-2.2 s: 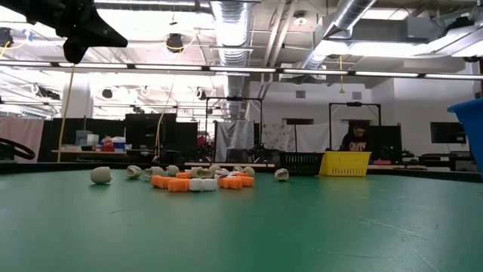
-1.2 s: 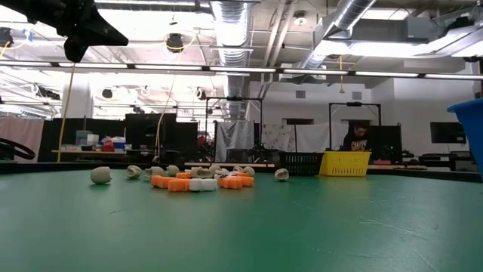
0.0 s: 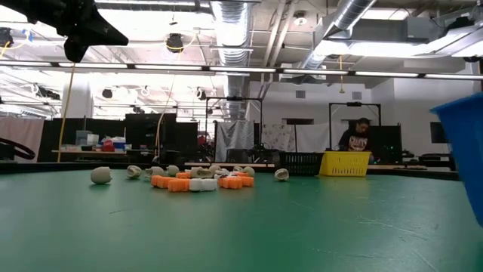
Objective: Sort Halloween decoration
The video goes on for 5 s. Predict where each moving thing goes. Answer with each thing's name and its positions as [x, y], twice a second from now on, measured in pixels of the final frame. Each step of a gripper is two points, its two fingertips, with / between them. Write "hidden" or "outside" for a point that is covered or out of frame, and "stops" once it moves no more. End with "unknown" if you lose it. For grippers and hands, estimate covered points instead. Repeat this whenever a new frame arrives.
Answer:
blue plastic basket: [470, 156] [470, 156] [469, 157] [467, 157] [462, 158] [445, 151] [431, 136] stops
robot's left gripper: [128, 44]/[128, 44] [128, 43]/[128, 43] [128, 43]/[128, 43] [128, 44]/[128, 44] [128, 44]/[128, 44] [128, 43]/[128, 43] [131, 33]/[131, 33] [134, 30]/[134, 30] stops
robot's right gripper: outside outside outside outside outside outside outside outside outside outside [452, 98]/[452, 98]

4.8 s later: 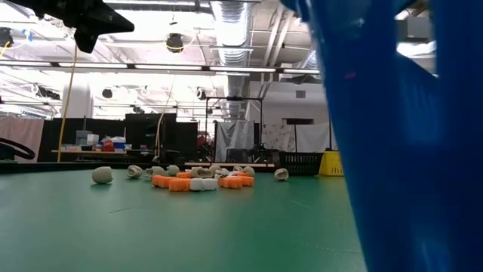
blue plastic basket: [429, 136] [435, 136] [435, 136] [435, 139] [434, 151] [427, 155] [417, 151] stops
robot's right gripper: outside [449, 2]/[449, 2] outside outside outside outside [409, 80]/[409, 80] [272, 47]/[272, 47] [281, 96]/[282, 97] [265, 154]/[273, 156] [269, 196]/[279, 193]

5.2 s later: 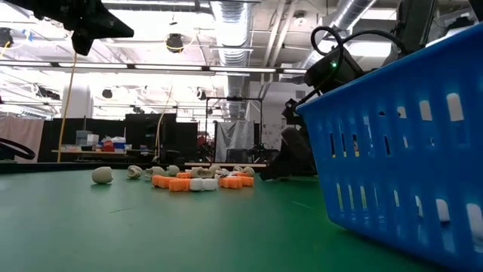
small beige skull: [281, 175] [282, 171] [286, 142] [296, 105] hidden hidden hidden hidden hidden hidden hidden
robot's left gripper: [134, 35]/[134, 35] [134, 36]/[134, 36] [134, 36]/[134, 36] [134, 37]/[134, 37] [134, 37]/[134, 37] [133, 37]/[133, 37] [134, 36]/[134, 36] [133, 37]/[133, 37] [132, 41]/[132, 41] [129, 49]/[131, 44] [129, 50]/[131, 44]
robot's right gripper: [274, 207]/[283, 203] [277, 201]/[279, 200] [273, 145]/[275, 145] [325, 34]/[322, 46] outside outside outside outside [275, 67]/[283, 74] [232, 125]/[245, 127] [226, 152]/[243, 153]

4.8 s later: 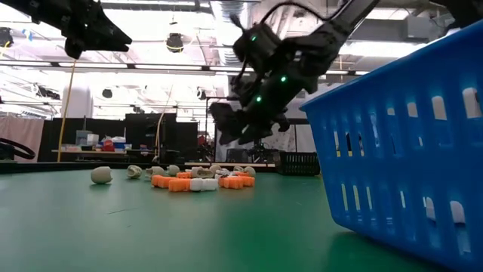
small beige skull: [238, 171] [238, 171] [238, 171] [238, 170] [237, 169] [233, 140] hidden hidden hidden hidden hidden
robot's left gripper: [129, 49]/[132, 44] [128, 53]/[130, 47] [128, 53]/[130, 47] [127, 54]/[130, 48] [127, 55]/[129, 49] [127, 56]/[129, 50] [126, 57]/[129, 51] [126, 58]/[128, 52] stops
robot's right gripper: [222, 141]/[239, 141] [229, 153]/[246, 154] [225, 167]/[242, 168] [234, 177]/[242, 178] [233, 171]/[236, 171] [229, 107]/[232, 109] outside outside outside [295, 51]/[297, 67] [242, 107]/[246, 109]

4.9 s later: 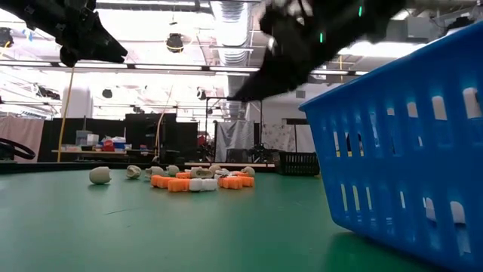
small beige skull: [248, 172] [249, 172] [250, 172] [251, 172] [276, 111] [291, 74] hidden hidden hidden hidden hidden
robot's right gripper: [237, 95]/[242, 98] [239, 152]/[244, 151] [242, 172]/[247, 170] [246, 174]/[248, 174] [249, 127]/[250, 127] [346, 10]/[343, 20] outside outside outside [306, 68]/[307, 80] [245, 120]/[247, 122]

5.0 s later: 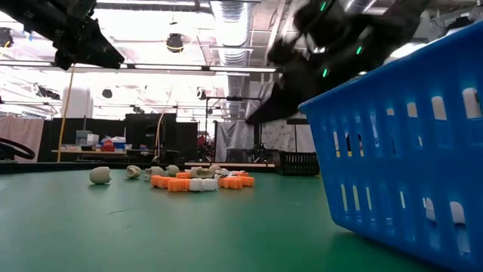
small orange pumpkin: [241, 176] [241, 176] [241, 176] [241, 176] hidden hidden hidden [297, 171] stops
robot's right gripper: [245, 120]/[247, 122] [239, 162]/[239, 160] [236, 185]/[236, 182] [236, 179]/[236, 179] [252, 119]/[252, 119] [287, 116]/[288, 116] [289, 135]/[294, 136] [256, 108]/[262, 113] [190, 115]/[198, 118] [159, 145]/[169, 146] [168, 168]/[178, 168]

